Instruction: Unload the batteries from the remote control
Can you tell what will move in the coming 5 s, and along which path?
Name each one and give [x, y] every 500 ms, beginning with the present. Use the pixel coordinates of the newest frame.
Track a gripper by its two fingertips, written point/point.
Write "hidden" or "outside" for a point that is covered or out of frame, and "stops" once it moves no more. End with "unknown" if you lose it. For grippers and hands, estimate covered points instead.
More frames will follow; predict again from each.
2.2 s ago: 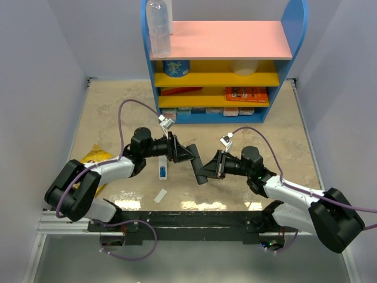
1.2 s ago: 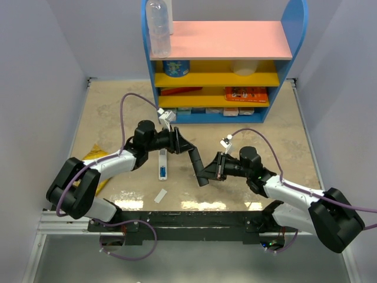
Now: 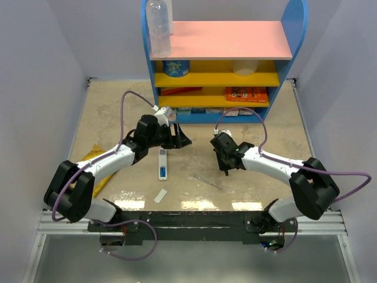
thin clear-handled screwdriver: [207, 182] [207, 182] [207, 182] [207, 182] [207, 182] [207, 182] [205, 182] [203, 181] [198, 172] [193, 162] [191, 157]
robot's left gripper: [179, 141]/[191, 142] [179, 144]/[190, 143] [177, 142]/[188, 142] [163, 142]/[176, 141] [151, 146]/[167, 145] [145, 148]/[161, 148] [146, 148]/[161, 148] [145, 149]/[161, 149] [160, 148]/[170, 150] [180, 154]/[186, 159] [186, 154]/[191, 159]
robot's right gripper: [223, 166]/[225, 165] [221, 165]/[223, 164] [224, 162]/[225, 161] [224, 166]/[229, 166] [225, 160]/[233, 161] [204, 168]/[210, 165] [194, 179]/[199, 175] [197, 174]/[197, 174] [191, 156]/[191, 155] [190, 145]/[190, 145] [193, 142]/[194, 142]

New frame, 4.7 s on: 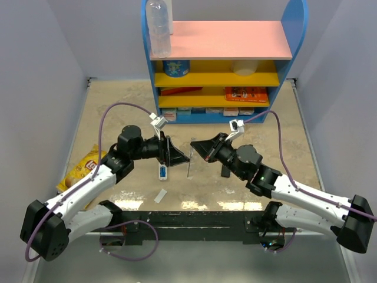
thin clear-handled screwdriver: [190, 157] [191, 156] [190, 157] [189, 156] [189, 157] [188, 157] [184, 153] [176, 150] [168, 157] [167, 159] [167, 160]
robot's left gripper: [183, 154]/[189, 159] [187, 155]/[192, 159] [191, 158]/[192, 159] [190, 158]/[190, 158] [190, 160]/[190, 160] [190, 161]/[190, 161] [165, 139]/[174, 141] [149, 147]/[156, 144] [152, 156]/[158, 153] [153, 160]/[158, 158] [154, 162]/[158, 160]
robot's right gripper: [192, 142]/[193, 142] [194, 141]/[194, 142] [195, 143]/[195, 143] [192, 145]/[203, 142] [195, 145]/[203, 143] [193, 145]/[194, 144] [194, 142]/[195, 142] [179, 138]/[180, 138] [171, 148]/[172, 148] [169, 151]/[170, 150] [168, 154]/[169, 153]

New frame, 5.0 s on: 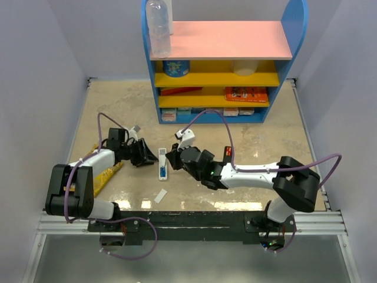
thin clear-handled screwdriver: [167, 160] [167, 163] [167, 165] [168, 166] [170, 165] [174, 166] [175, 166] [172, 164] [170, 162] [170, 161] [166, 159]
blue battery: [161, 172] [161, 172] [161, 172] [161, 172] [161, 172] [161, 172] [161, 172] [161, 172] [160, 172] [160, 172] [154, 172]
robot's right gripper: [168, 154]/[168, 153] [162, 157]/[163, 157] [167, 159]/[168, 159] [169, 160]/[170, 160] [173, 160]/[174, 160] [179, 162]/[180, 162] [180, 162]/[181, 163] [176, 158]/[176, 158] [174, 156]/[175, 155] [174, 154]/[175, 154] [171, 151]/[172, 151]

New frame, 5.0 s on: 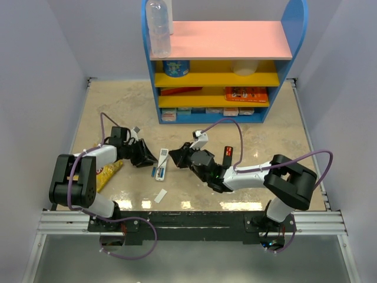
blue battery: [154, 172] [144, 170] [138, 170] stops
robot's left gripper: [153, 163]/[157, 161] [139, 156]/[145, 153] [143, 155]/[149, 153] [152, 163]/[157, 161] [155, 166]/[161, 164] [157, 167]/[160, 166] stops
robot's right gripper: [171, 151]/[172, 151] [171, 151]/[172, 151] [169, 152]/[169, 152] [165, 157]/[165, 156] [167, 156]/[168, 156] [166, 157]/[167, 157] [166, 158]/[167, 157] [170, 155]/[171, 155] [176, 154]/[177, 154] [166, 156]/[167, 156] [173, 157]/[174, 157]

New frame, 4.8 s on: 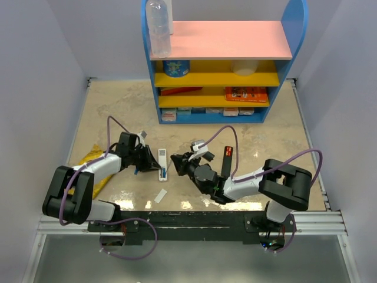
thin clear-handled screwdriver: [169, 165] [171, 164] [173, 163] [171, 162] [168, 160] [166, 160] [164, 159] [164, 159] [166, 159] [170, 158] [170, 160]
robot's left gripper: [159, 168]/[161, 167] [159, 168]/[160, 168] [159, 168]/[161, 168] [158, 168]/[162, 167] [152, 158]/[158, 155] [150, 158]/[156, 155] [150, 163]/[155, 161] [153, 169]/[156, 168] [158, 173]/[159, 172] [157, 167]/[160, 166] [157, 166]/[159, 165]
robot's right gripper: [172, 157]/[173, 156] [174, 156]/[175, 156] [177, 156]/[178, 155] [174, 154]/[175, 154] [171, 152]/[171, 152] [167, 151]/[168, 150] [165, 149]/[165, 148] [166, 147]/[167, 147] [169, 146]/[170, 146] [173, 146]/[174, 146] [173, 148]/[174, 148]

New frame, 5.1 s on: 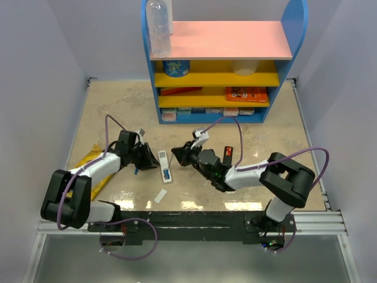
robot's right gripper: [173, 148]/[174, 148] [172, 151]/[173, 150] [170, 151]/[171, 151] [168, 149]/[169, 149] [170, 147]/[170, 146] [174, 145]/[174, 145] [171, 154]/[171, 153] [160, 159]/[161, 159] stops

